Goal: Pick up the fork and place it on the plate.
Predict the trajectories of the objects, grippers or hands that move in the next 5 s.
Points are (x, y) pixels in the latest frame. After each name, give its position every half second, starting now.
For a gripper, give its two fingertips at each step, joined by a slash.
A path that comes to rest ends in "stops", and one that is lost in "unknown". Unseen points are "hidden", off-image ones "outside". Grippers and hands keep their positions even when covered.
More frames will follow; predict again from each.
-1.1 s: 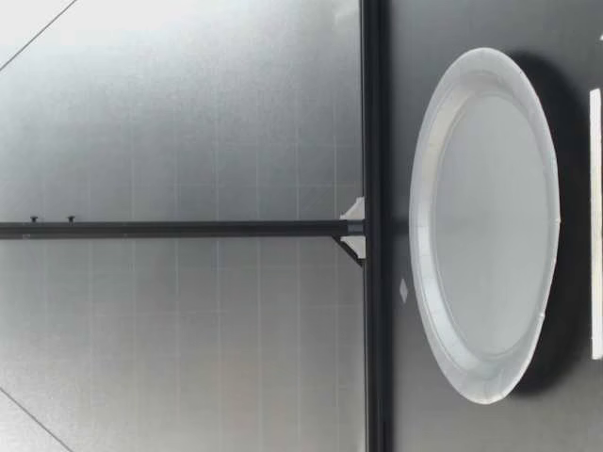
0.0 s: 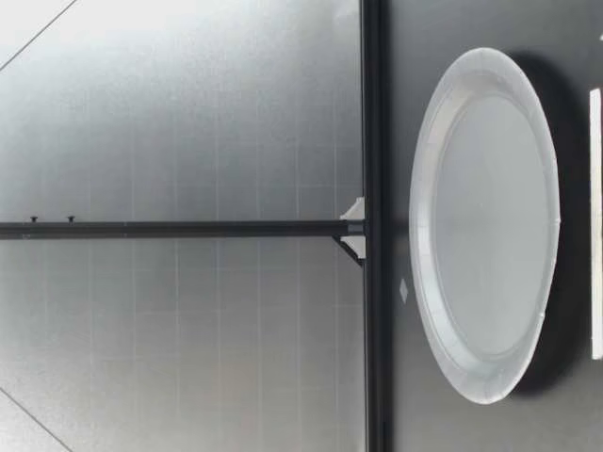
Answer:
white plastic fork: hidden hidden hidden hidden (477, 159) (50, 358) hidden hidden hidden hidden hidden

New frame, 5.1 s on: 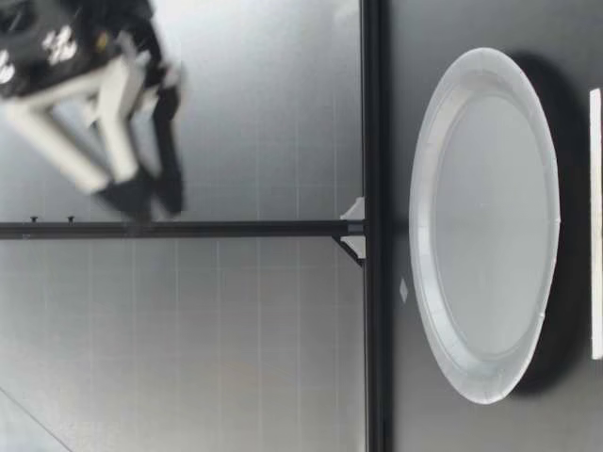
white plastic fork: hidden (371, 419) (490, 413) (511, 398) (523, 395) stops
right gripper: (139, 224)/(173, 211) (141, 191)/(180, 187) (144, 206)/(185, 201) (152, 211)/(193, 207) (155, 200)/(193, 195) (155, 140)/(180, 135) (154, 79)/(166, 74) (154, 43)/(158, 38) outside outside outside

